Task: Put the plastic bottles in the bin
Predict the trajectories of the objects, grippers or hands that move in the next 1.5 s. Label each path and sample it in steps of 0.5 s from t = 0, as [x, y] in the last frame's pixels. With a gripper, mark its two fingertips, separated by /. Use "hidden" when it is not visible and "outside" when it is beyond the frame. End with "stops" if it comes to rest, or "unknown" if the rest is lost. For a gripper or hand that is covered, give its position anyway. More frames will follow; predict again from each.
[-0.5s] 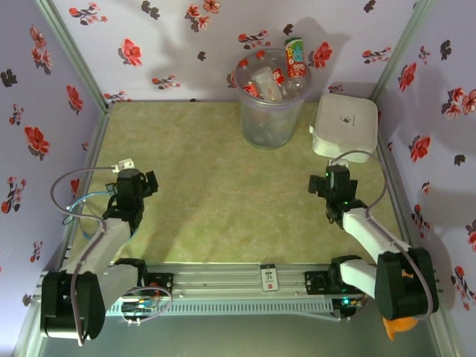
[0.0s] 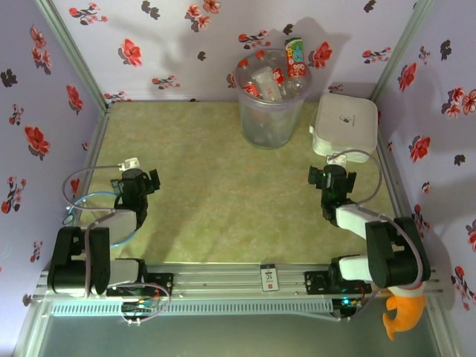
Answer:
robot's left gripper: [120, 176]/[146, 168] [123, 168]/[149, 161] stops

